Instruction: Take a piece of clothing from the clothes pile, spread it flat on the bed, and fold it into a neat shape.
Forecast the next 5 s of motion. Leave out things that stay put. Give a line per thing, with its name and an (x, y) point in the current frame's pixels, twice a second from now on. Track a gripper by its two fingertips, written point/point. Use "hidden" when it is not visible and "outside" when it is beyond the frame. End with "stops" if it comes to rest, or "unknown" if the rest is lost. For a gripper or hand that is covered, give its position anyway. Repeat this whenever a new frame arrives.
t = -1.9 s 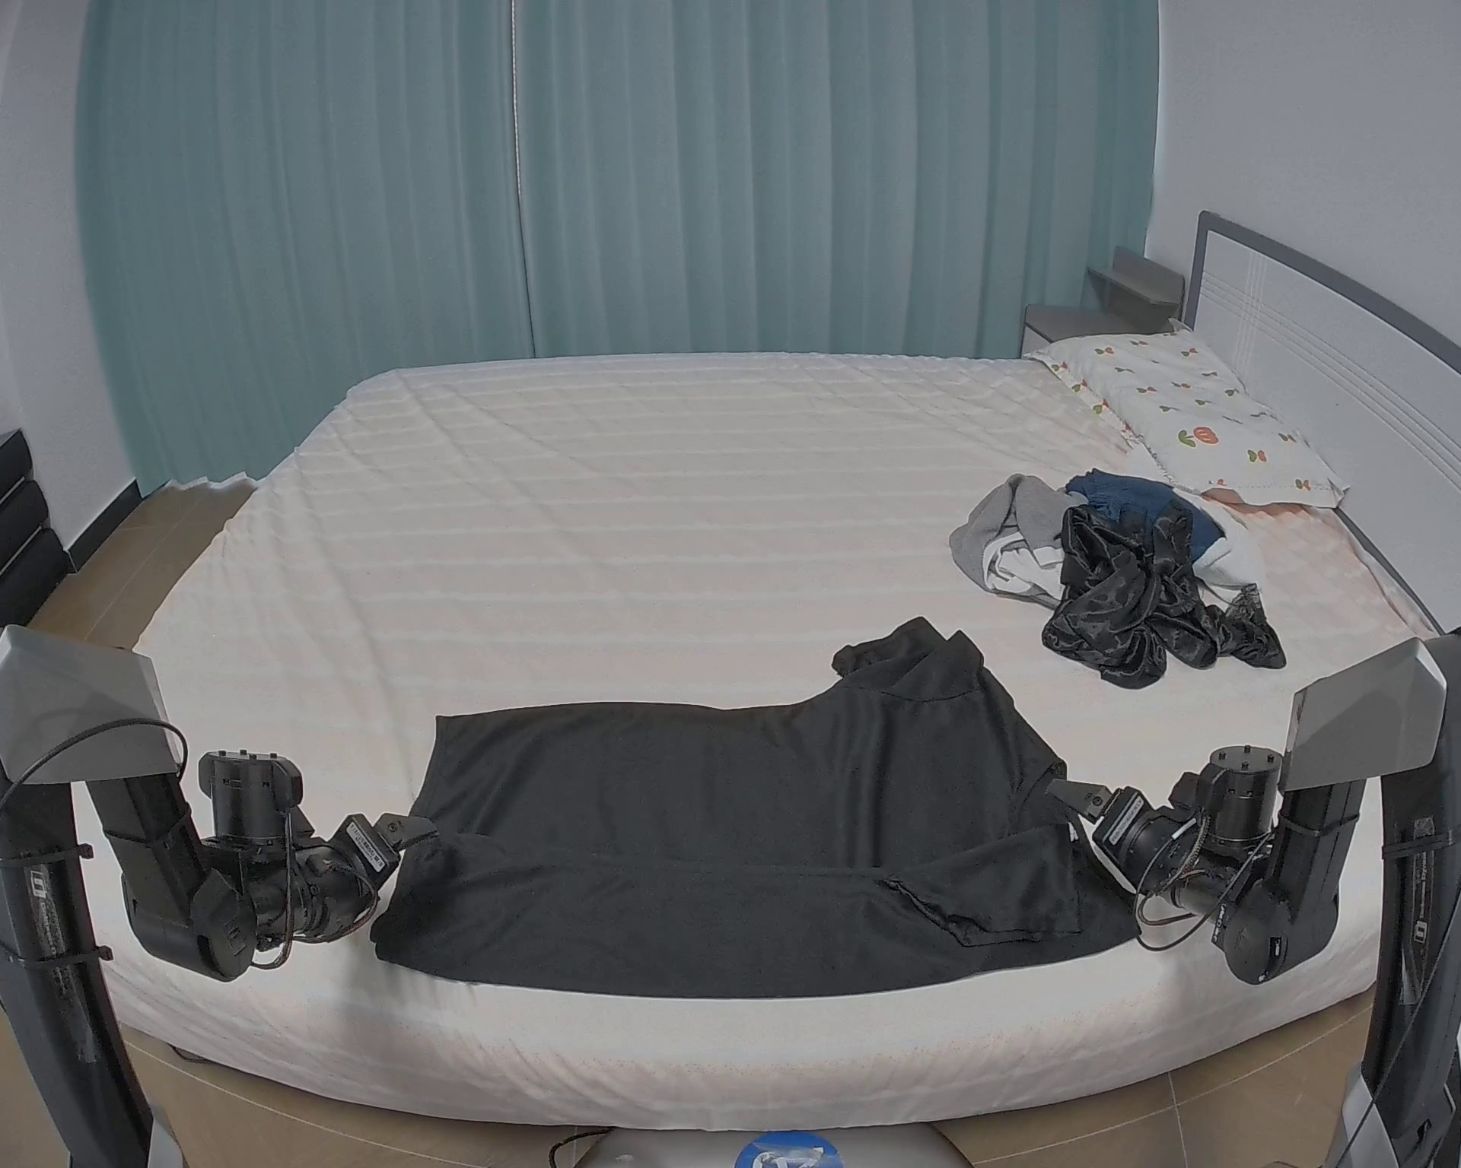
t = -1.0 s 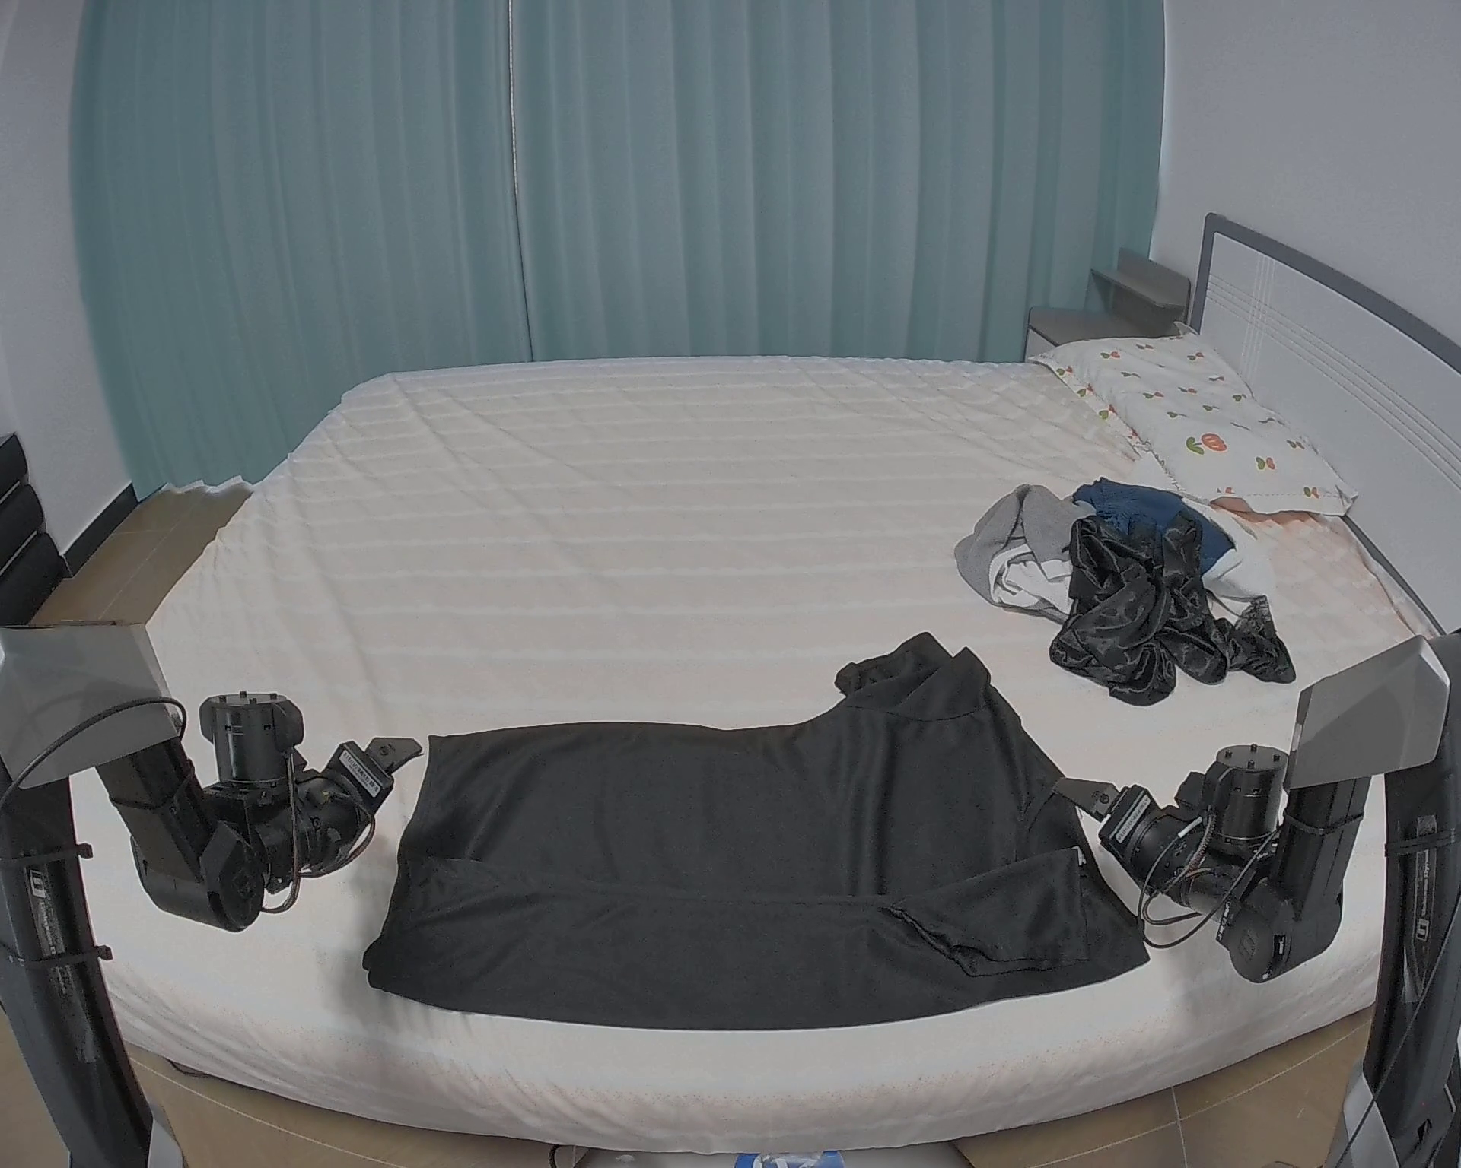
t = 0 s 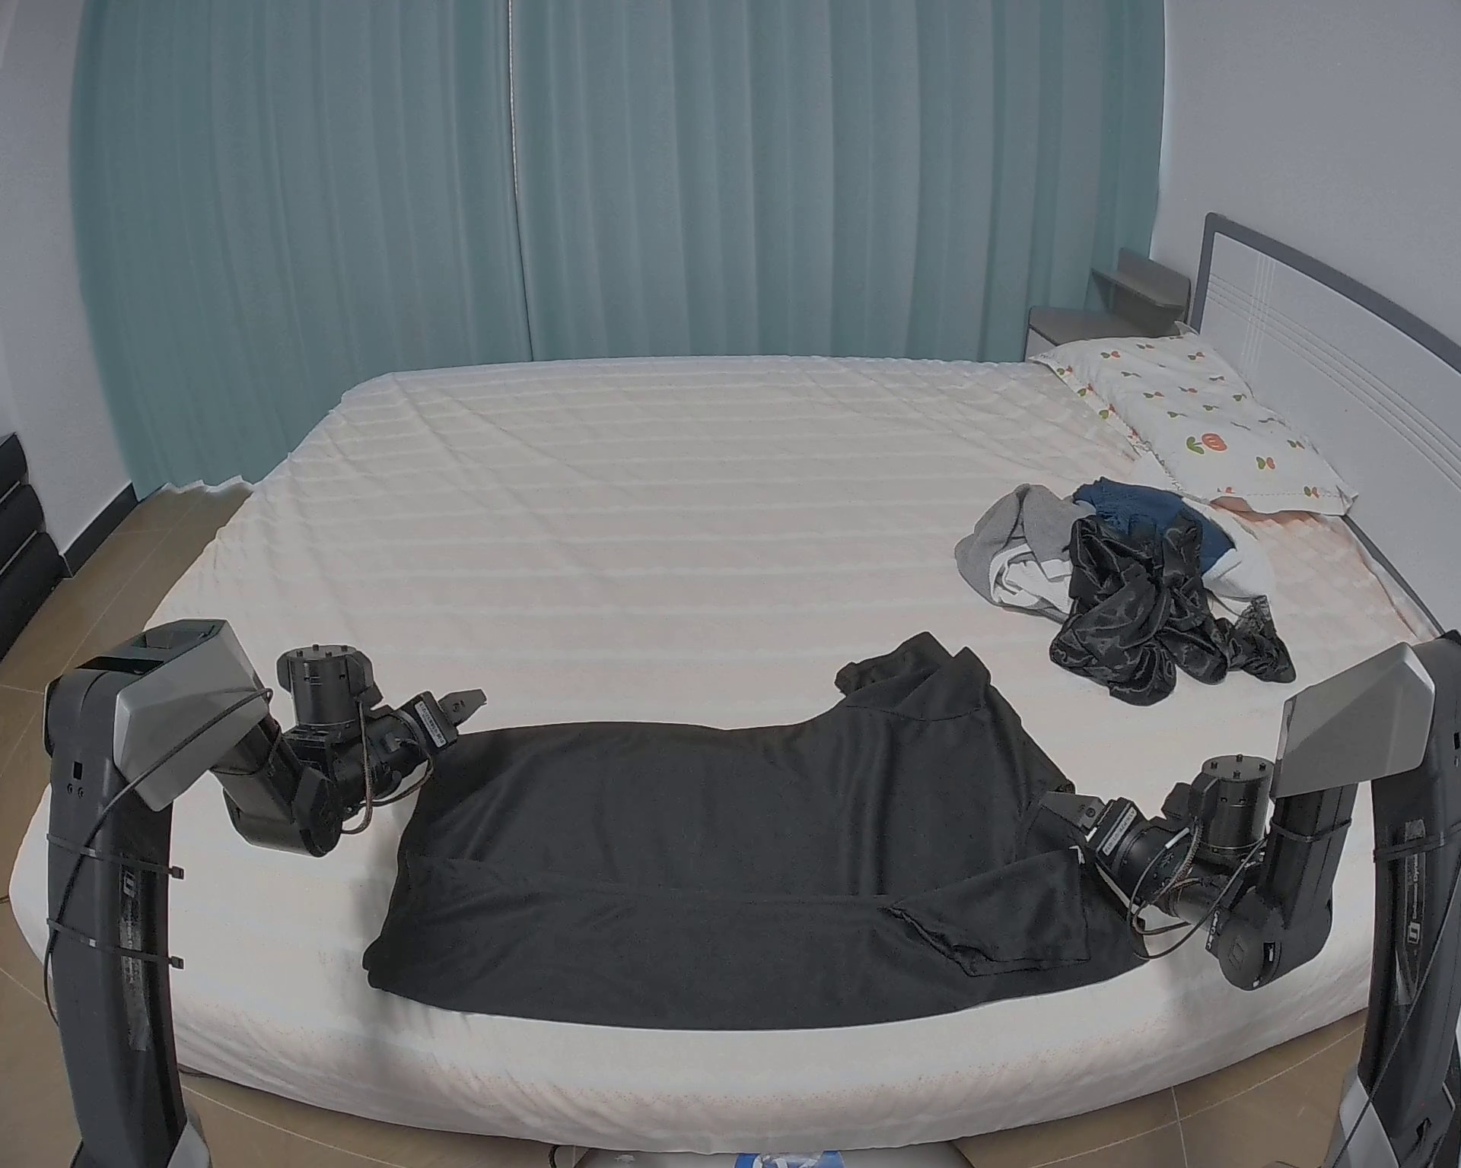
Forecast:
robot's left gripper: (420, 740)/(483, 699) (431, 747)/(483, 717) (452, 736)/(456, 734) (440, 736)/(443, 734) (436, 739)/(439, 736) (435, 738)/(439, 735) (432, 741)/(436, 738) (430, 745)/(433, 742) (426, 745)/(430, 742) (424, 739)/(428, 737) (416, 713)/(420, 710)
robot's right gripper: (1049, 792)/(1095, 844) (1046, 785)/(1092, 837) (1030, 720)/(1085, 763) (974, 669)/(1041, 689) (989, 692)/(996, 694) (1015, 697)/(1019, 697) (982, 684)/(1038, 701) (960, 651)/(1020, 675) (948, 659)/(1009, 682) (982, 673)/(987, 675) (1026, 636)/(1029, 638)

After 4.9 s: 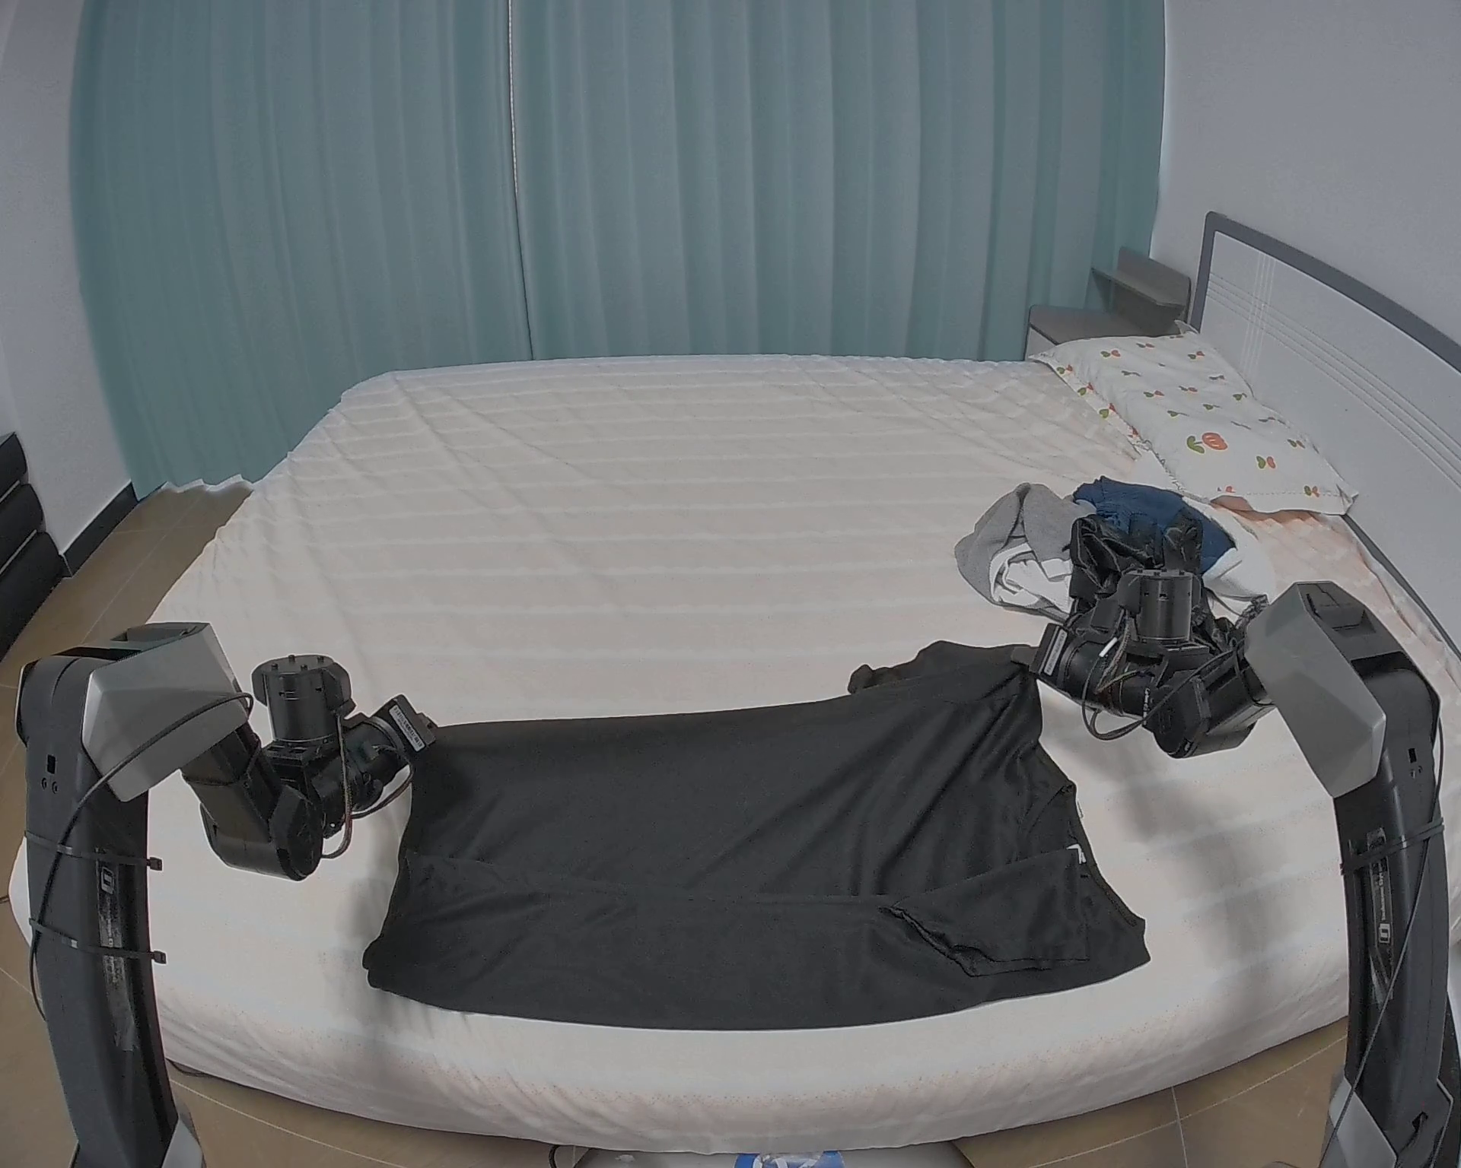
black T-shirt: (765, 855) (761, 848) (757, 855) (757, 869) (758, 883) (760, 898) stops
robot's left gripper: (420, 719)/(423, 717) (406, 697)/(410, 695) (401, 701)/(404, 698) (393, 735)/(396, 733) (386, 769)/(391, 768) (386, 829)/(391, 829) (384, 872)/(407, 871) (337, 870)/(413, 852) (314, 827)/(382, 791) (384, 767)/(451, 728) (435, 791)/(494, 749)
robot's right gripper: (1021, 641)/(1024, 643) (1031, 621)/(1034, 623) (1029, 647)/(1032, 649) (1035, 687)/(1038, 689) (1051, 746)/(1054, 748) (1072, 804)/(1075, 805) (1070, 835)/(1074, 836) (1068, 777)/(1119, 806) (1082, 717)/(1123, 769) (1070, 728)/(1109, 781) (1062, 739)/(1101, 789)

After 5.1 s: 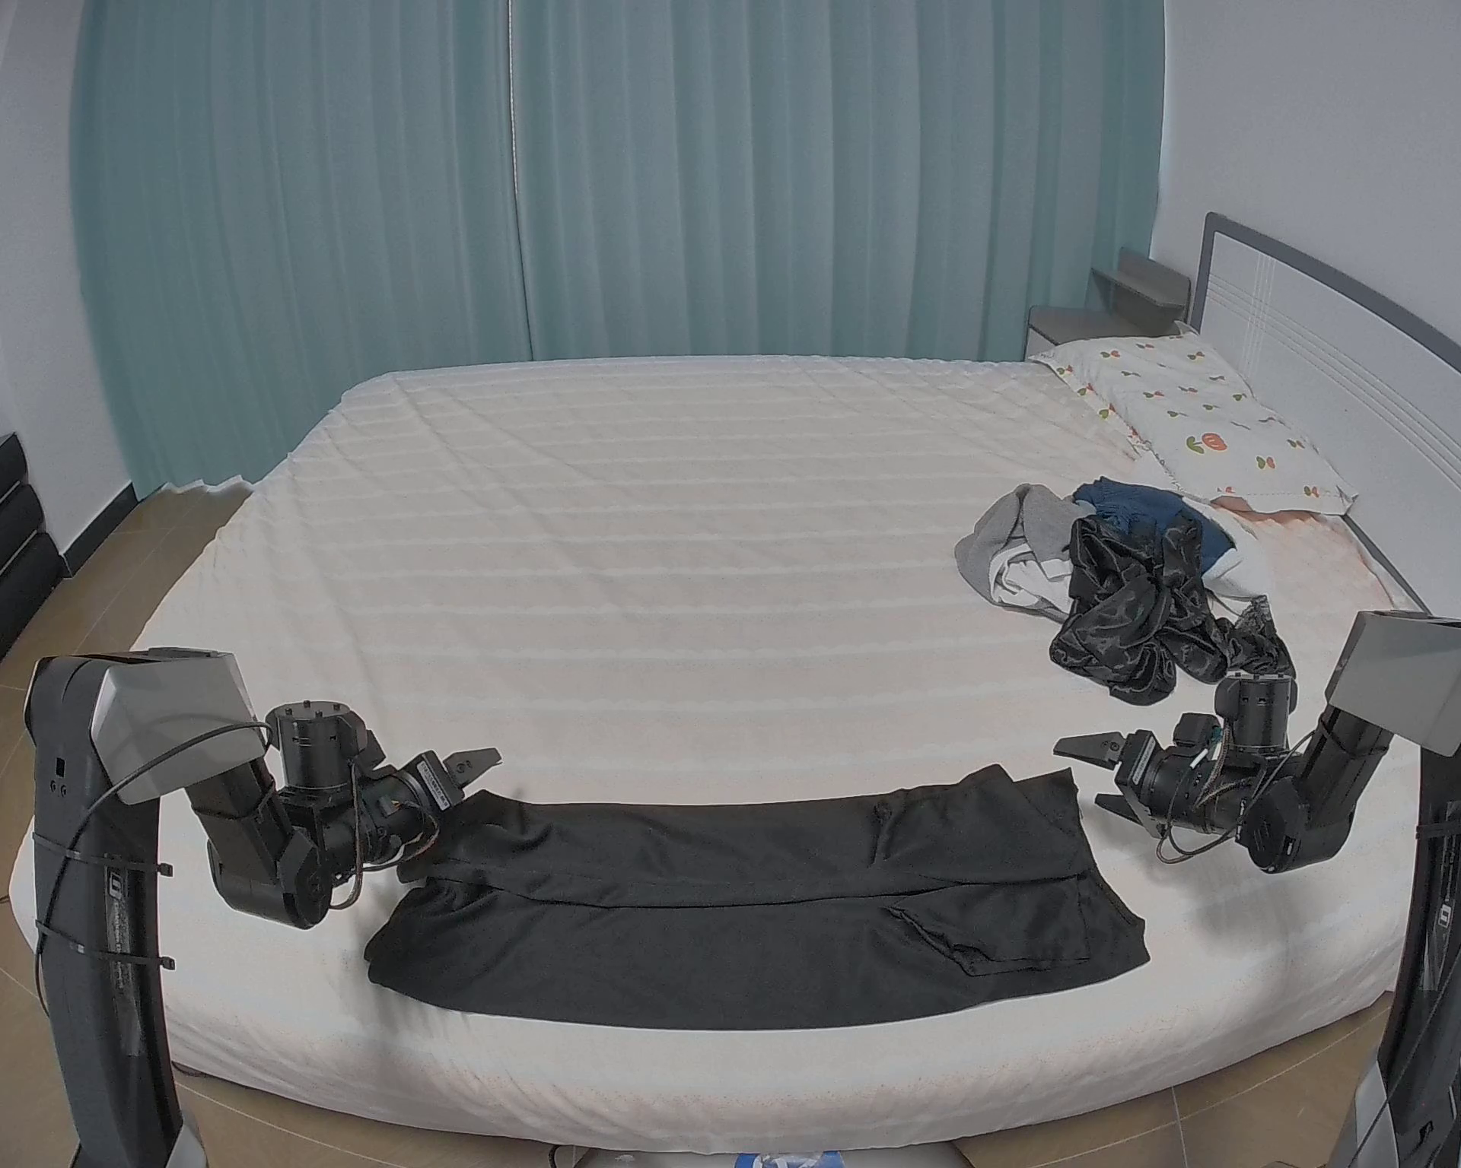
robot's left gripper: (435, 800)/(495, 758) (442, 818)/(468, 800) (423, 785)/(426, 783) (413, 783)/(417, 780) (414, 786)/(417, 784) (412, 788)/(415, 785) (426, 784)/(429, 781) (433, 795)/(488, 750) (438, 818)/(499, 782) (449, 808)/(455, 804) (421, 796)/(425, 793)
robot's right gripper: (1063, 740)/(1102, 791) (1064, 741)/(1103, 792) (1060, 736)/(1098, 786) (1043, 731)/(1082, 779) (1061, 755)/(1063, 758) (1075, 745)/(1077, 747) stops

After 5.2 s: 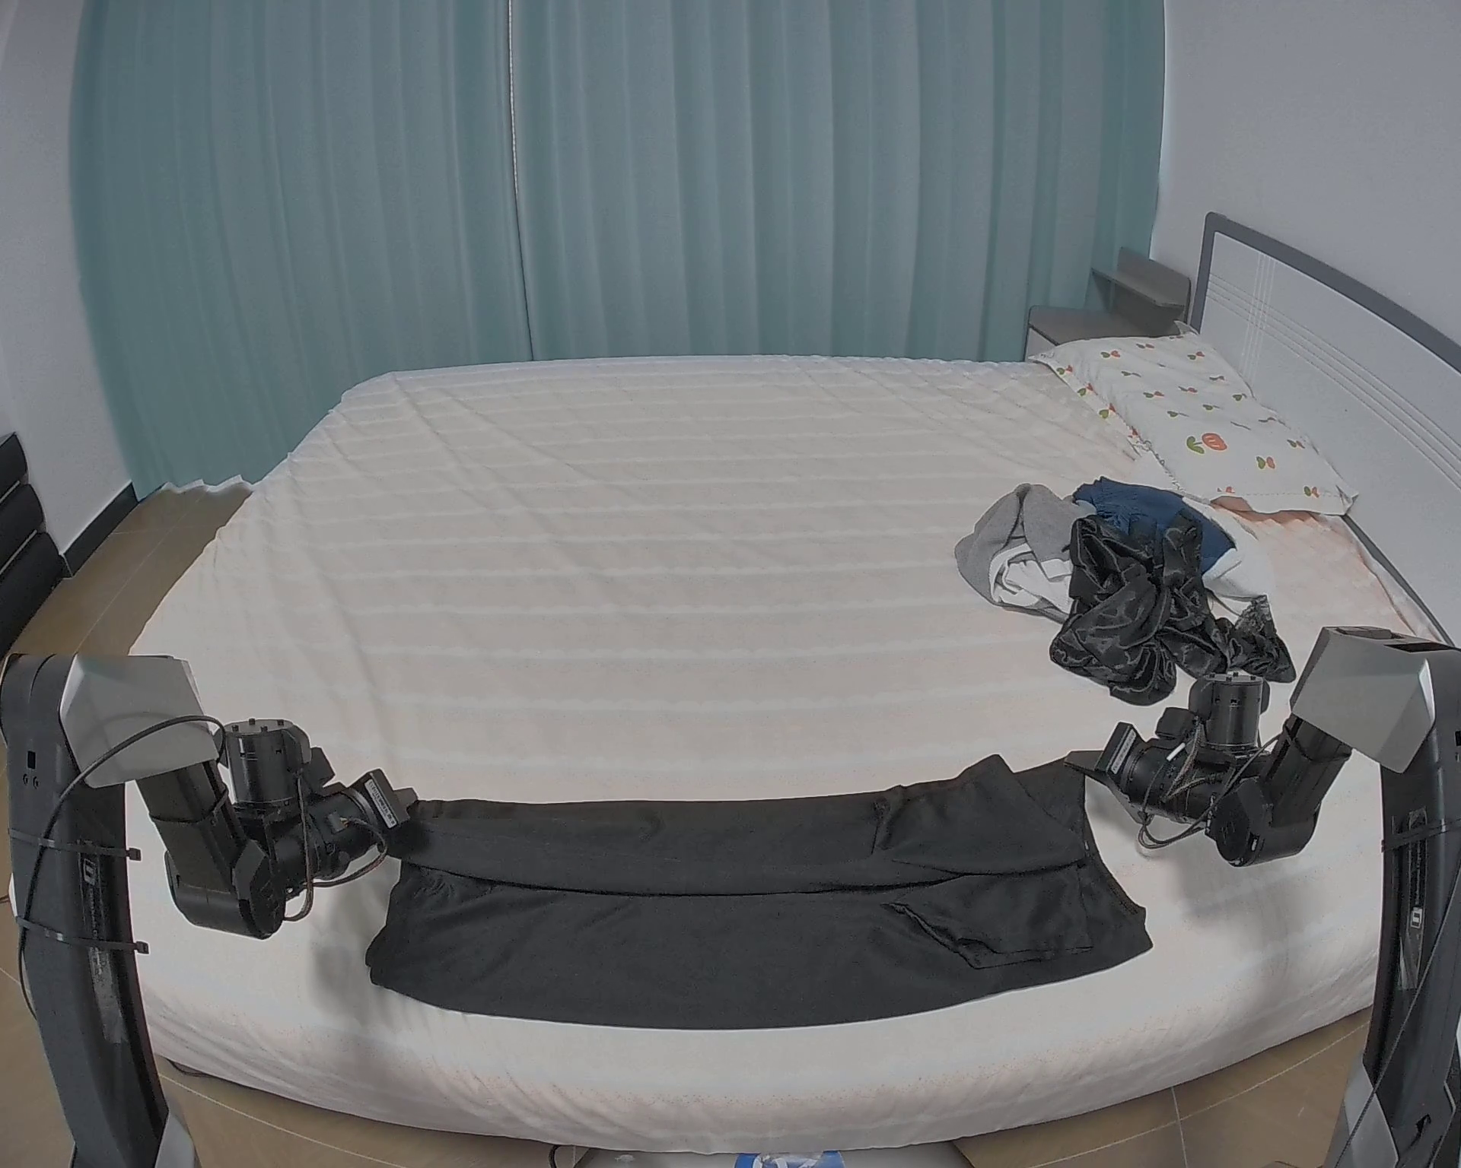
black T-shirt: (762, 899) (762, 899) (762, 899) (762, 899) (762, 868) stops
robot's left gripper: (412, 796)/(416, 794) (404, 813)/(430, 796) (378, 809)/(432, 766) (377, 846)/(434, 803) (373, 906)/(440, 873) (380, 917)/(397, 909) (375, 933)/(379, 931) (363, 923)/(391, 913) (369, 913)/(434, 874) (380, 916)/(445, 876) (401, 918)/(448, 893)
robot's right gripper: (1075, 749)/(1077, 752) (1073, 748)/(1076, 751) (1066, 713)/(1102, 765) stops

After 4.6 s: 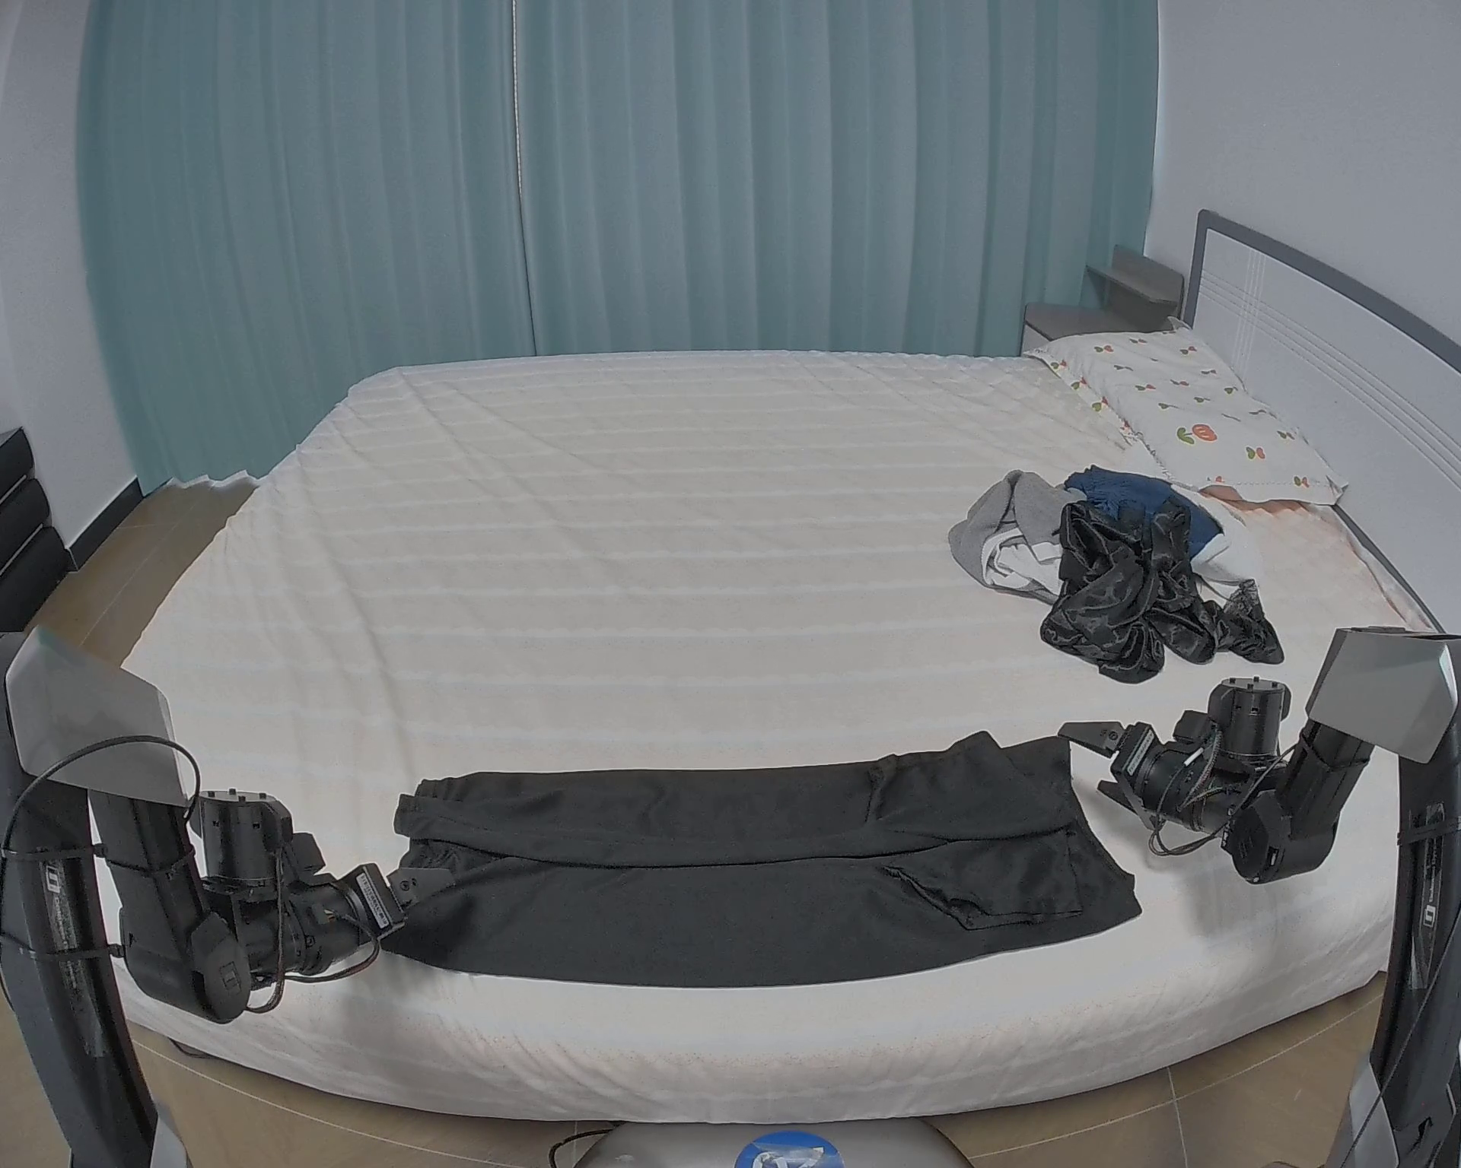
robot's left gripper: (387, 915)/(453, 877) (406, 913)/(425, 903) (387, 922)/(392, 920) (337, 904)/(410, 870) (362, 830)/(438, 799) (374, 849)/(458, 837) (375, 861)/(457, 851) (391, 859)/(412, 857) (387, 852)/(392, 852) (355, 837)/(383, 832) (331, 821)/(404, 788)

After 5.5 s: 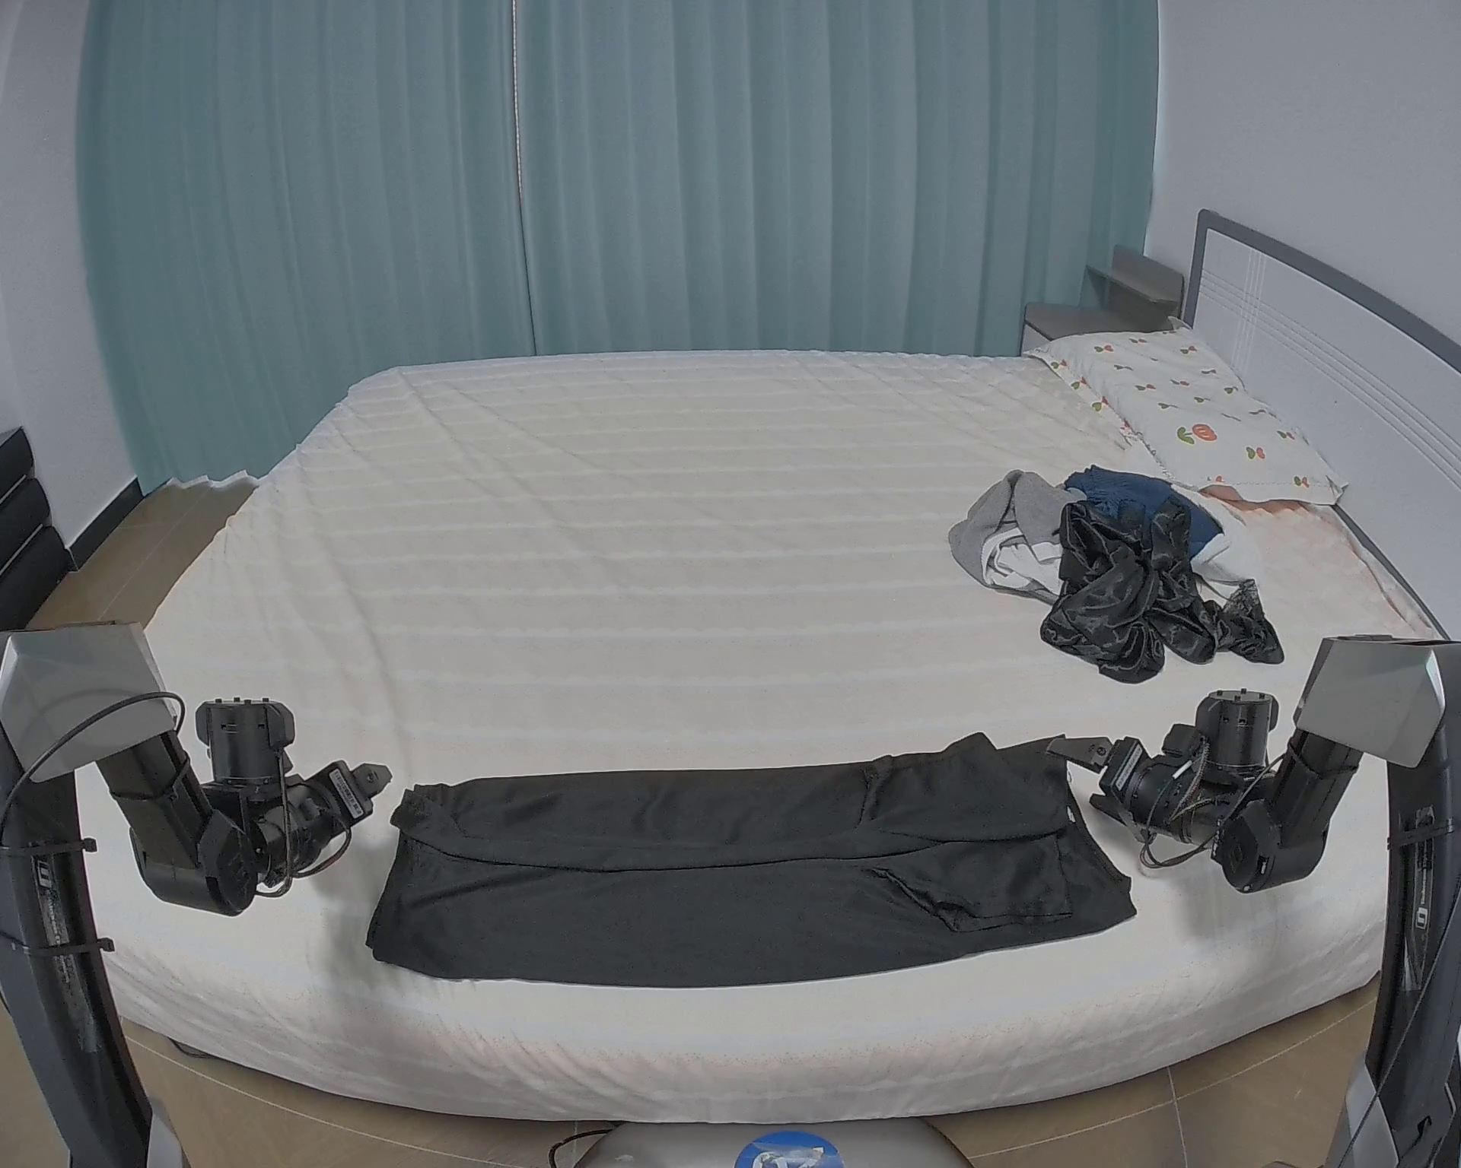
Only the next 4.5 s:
robot's left gripper: (320, 816)/(389, 768) (391, 836)/(457, 788) (406, 840)/(411, 837) (394, 856)/(419, 843) (359, 786)/(428, 732) (395, 800)/(459, 747) (416, 782)/(419, 779) (395, 779)/(398, 775) stops
robot's right gripper: (1057, 740)/(1096, 791) (1056, 741)/(1095, 792) (1057, 740)/(1096, 792) (1057, 739)/(1096, 791) (1050, 734)/(1090, 786) (1046, 740)/(1087, 790) (1038, 739)/(1080, 789) (1012, 729)/(1056, 777) (1016, 728)/(1054, 770) (1050, 738)/(1052, 741)

